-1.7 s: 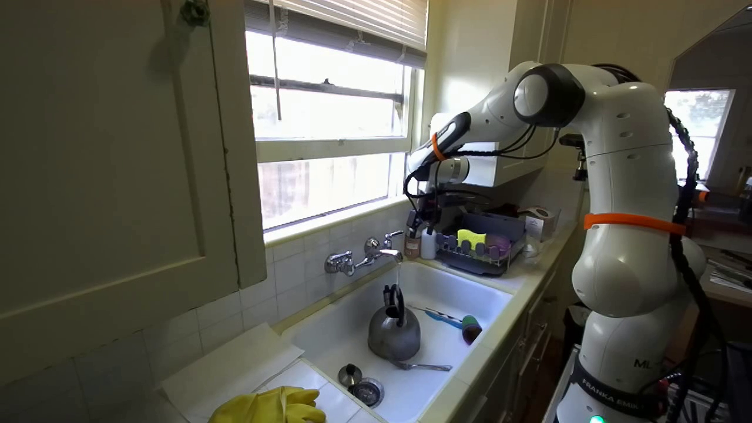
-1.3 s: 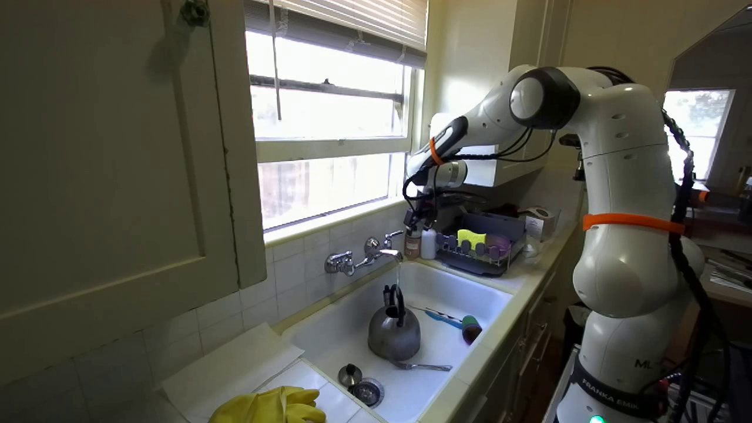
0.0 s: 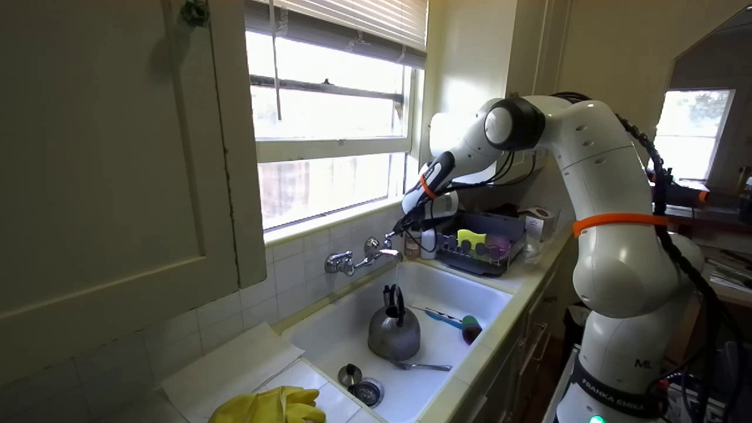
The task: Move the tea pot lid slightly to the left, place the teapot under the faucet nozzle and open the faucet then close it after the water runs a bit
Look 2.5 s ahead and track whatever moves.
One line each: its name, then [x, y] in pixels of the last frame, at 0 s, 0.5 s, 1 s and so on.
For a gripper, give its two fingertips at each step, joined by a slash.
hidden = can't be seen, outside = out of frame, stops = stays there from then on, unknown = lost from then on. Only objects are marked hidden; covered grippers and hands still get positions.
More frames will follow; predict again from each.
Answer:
gripper: [416, 231]/[400, 238] [415, 232]/[398, 237] [425, 227]/[407, 232] [419, 234]/[403, 240] [424, 244]/[410, 250] [429, 249]/[416, 256]

